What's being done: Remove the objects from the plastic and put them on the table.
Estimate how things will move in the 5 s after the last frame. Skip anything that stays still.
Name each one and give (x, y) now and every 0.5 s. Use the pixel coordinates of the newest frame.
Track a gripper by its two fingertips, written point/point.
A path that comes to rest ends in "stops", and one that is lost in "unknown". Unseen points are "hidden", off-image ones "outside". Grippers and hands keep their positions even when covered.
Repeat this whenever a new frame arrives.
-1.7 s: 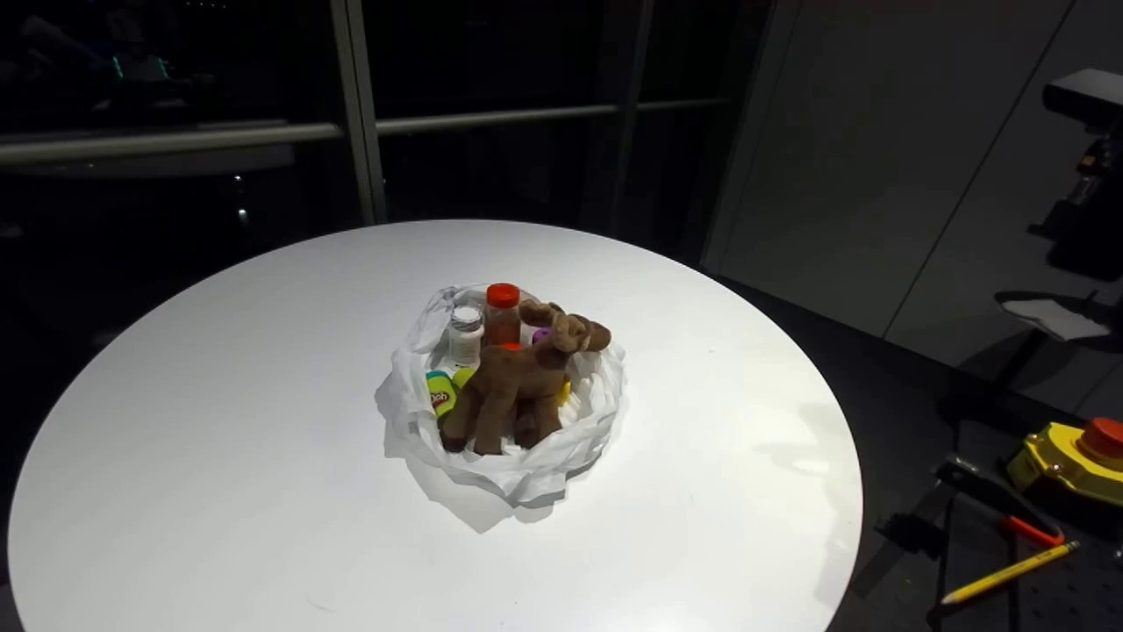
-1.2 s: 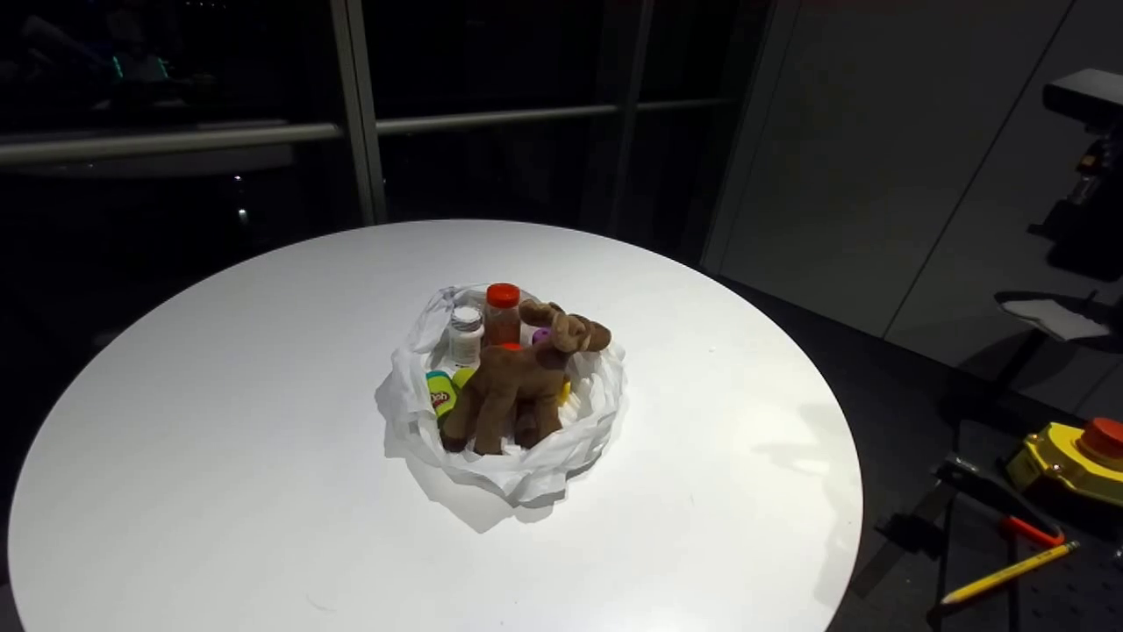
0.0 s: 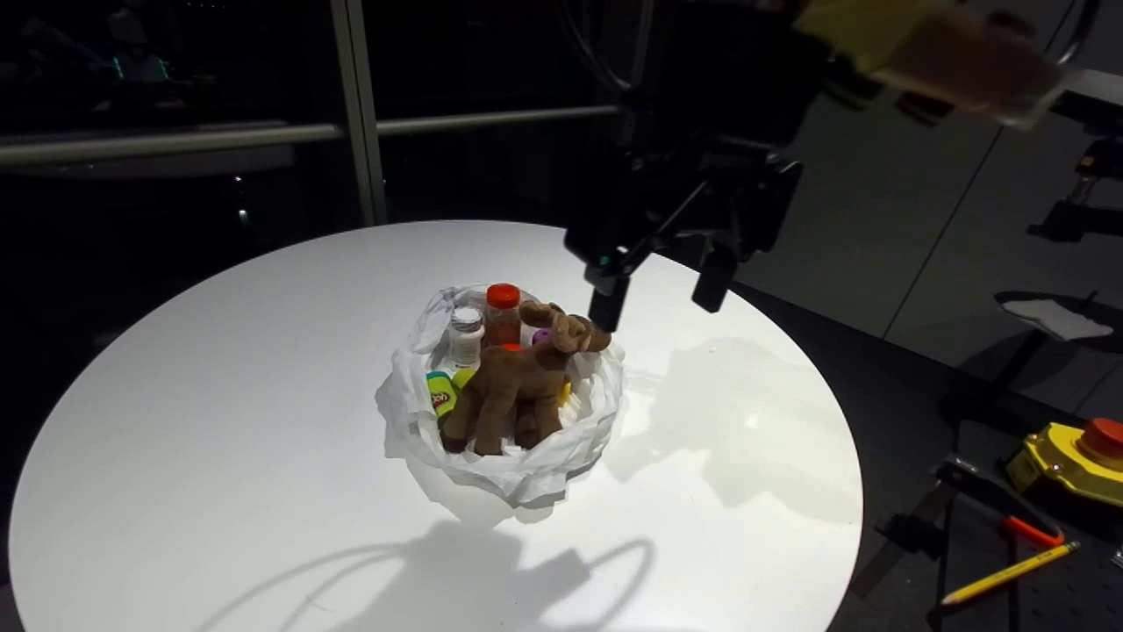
brown plush moose: (521, 379) (521, 379) (521, 379) (519, 381) (517, 384) (514, 386) (575, 343) (640, 297) (697, 261) (697, 293) (688, 315)
gripper: (701, 304)/(607, 323) (615, 303)/(529, 315) (581, 316)/(503, 328) (593, 325)/(521, 340) (584, 333)/(524, 347) (561, 342)/(540, 345) (542, 321)/(534, 321) (613, 225)/(604, 225) (741, 189)/(733, 190) (768, 230)/(760, 233) (738, 224)/(706, 236)

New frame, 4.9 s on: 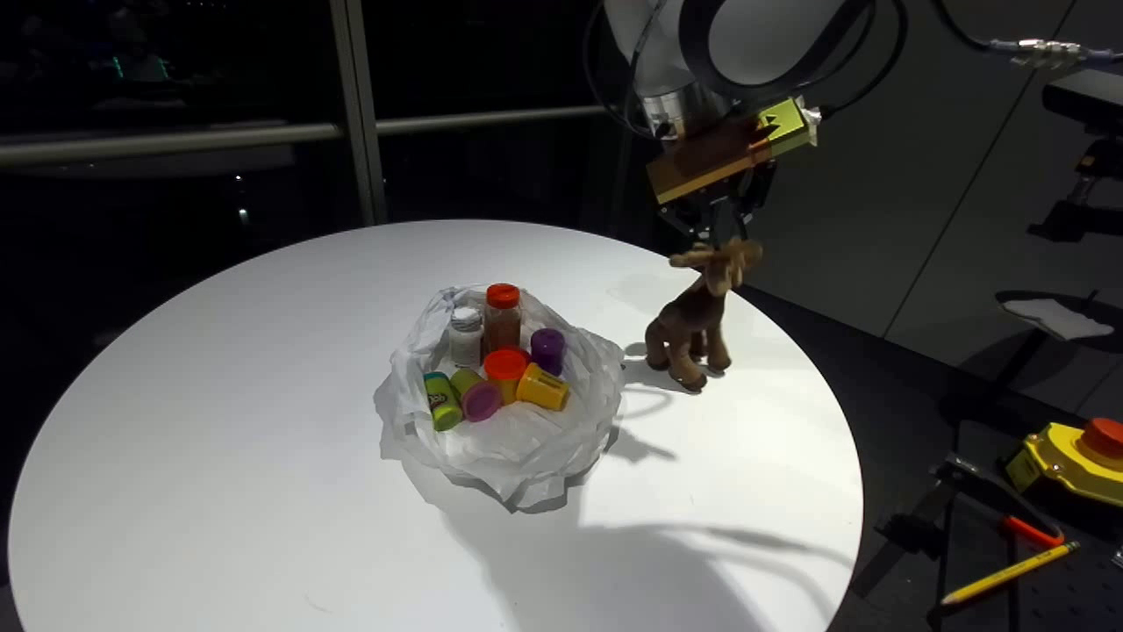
brown plush moose: (697, 316) (665, 311) stops
spice jar with red lid: (502, 323) (502, 323) (502, 323) (502, 323) (502, 323) (502, 323) (502, 323) (501, 316) (500, 308) (519, 295) (584, 304)
gripper: (742, 236)/(720, 244) (706, 194)/(643, 212) (604, 233)/(522, 249) (546, 301)/(465, 311) (543, 294)/(470, 300) (541, 287)/(472, 292) (535, 297)/(468, 303) (519, 300)/(484, 303) (519, 297)/(486, 300) (536, 263)/(500, 264) (604, 271)/(564, 270)

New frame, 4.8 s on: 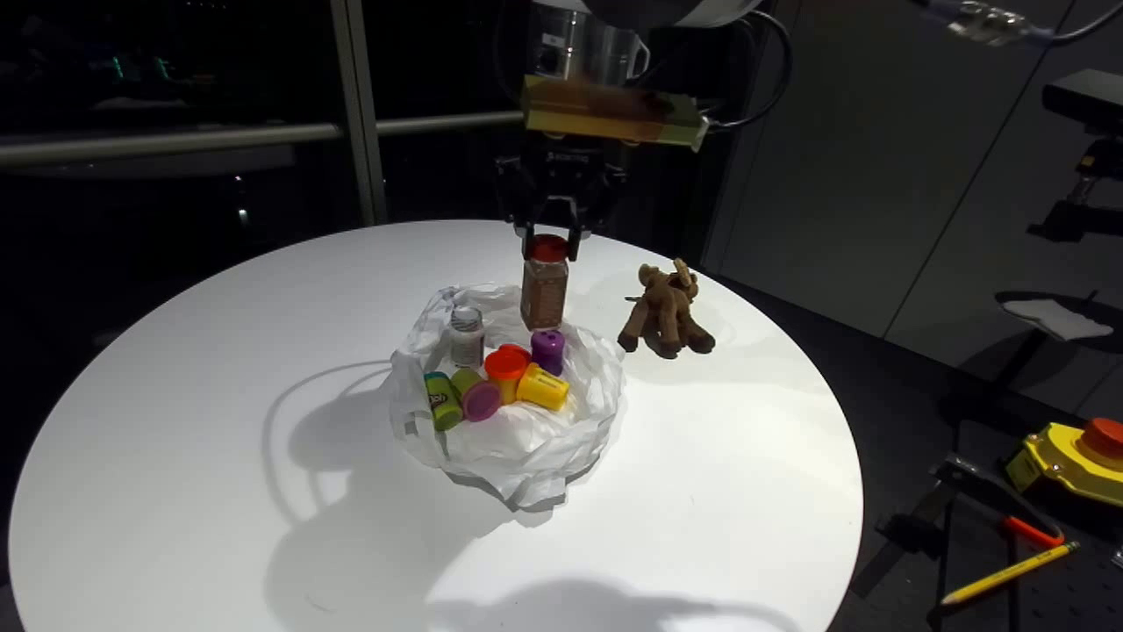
spice jar with red lid: (544, 283) (641, 335) (707, 362) (717, 376) (714, 386) stops
gripper: (570, 257)/(531, 256) (674, 313)/(634, 311) (736, 342)/(697, 336) (747, 357)/(708, 351) (761, 339)/(692, 328) (718, 264)/(641, 257) (623, 257)/(541, 271) (538, 290)/(465, 318) (506, 306)/(442, 334) (506, 316)/(448, 346) (495, 312)/(445, 337)

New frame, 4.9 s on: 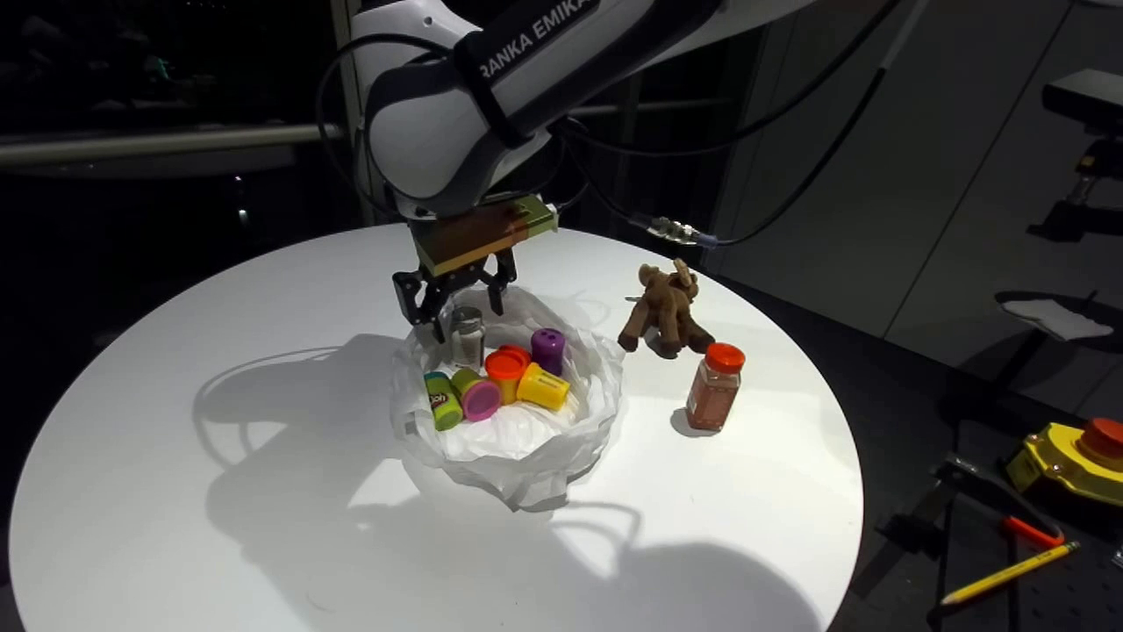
small white bottle: (465, 337) (466, 336) (464, 310) (481, 247) (565, 256) (652, 319) (668, 326) (678, 330) (660, 341) stops
gripper: (497, 311)/(444, 338) (484, 318)/(456, 332) (473, 291)/(443, 304) (500, 223)/(467, 232) (589, 237)/(555, 243) (679, 303)/(646, 303) (703, 334)/(670, 331) (704, 320)/(673, 318) (683, 325)/(653, 325) (686, 318)/(636, 318) (657, 250)/(589, 243)

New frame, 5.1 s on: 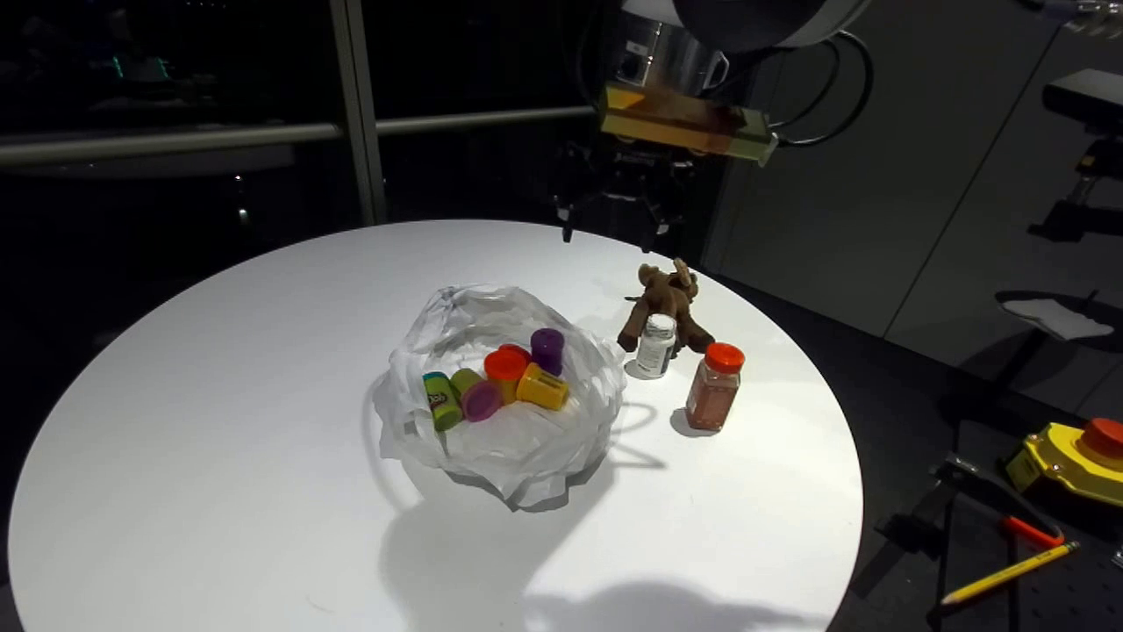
gripper: (641, 249)/(569, 240) (605, 296)/(526, 285) (580, 332)/(508, 319) (573, 344)/(508, 331) (569, 353)/(510, 342) (552, 342)/(530, 338) (549, 344)/(544, 344) (569, 343)/(527, 343) (576, 323)/(514, 323) stops

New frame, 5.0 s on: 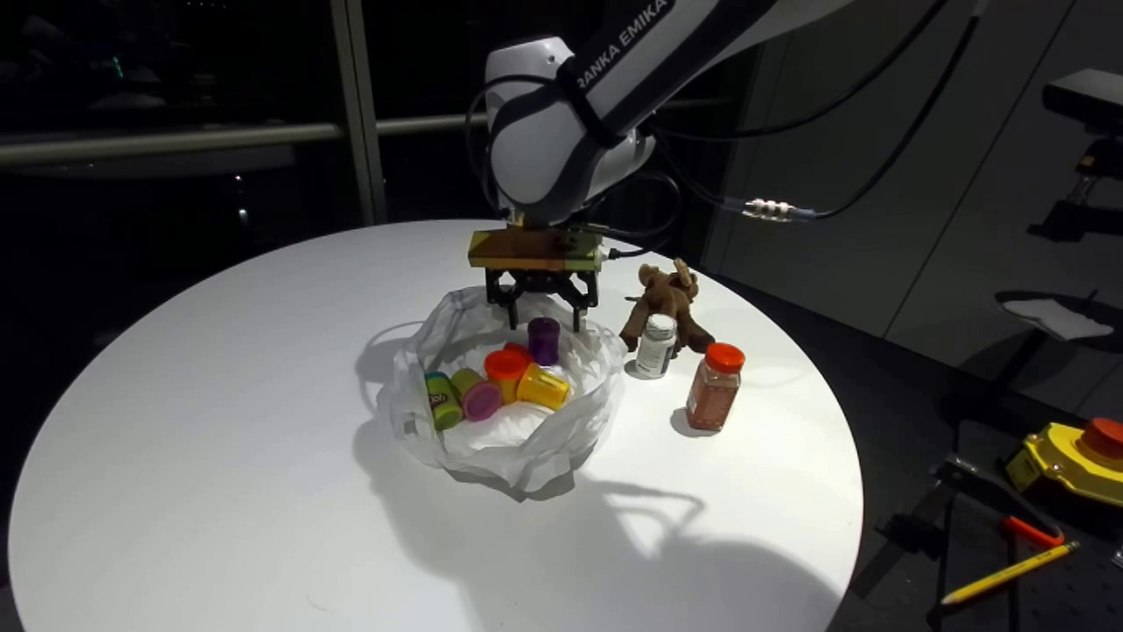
purple Play-Doh tub: (544, 341) (536, 342) (532, 335) (557, 298) (632, 280) (771, 310) (805, 327) (775, 333) (748, 342) (722, 353) (697, 363)
gripper: (576, 328)/(518, 327) (556, 337)/(523, 336) (551, 331)/(517, 330) (574, 289)/(535, 284) (651, 277)/(612, 263) (800, 314)/(760, 295) (833, 328)/(791, 312) (798, 342)/(757, 332) (756, 334)/(722, 321) (729, 355)/(691, 340) (743, 329)/(684, 308)

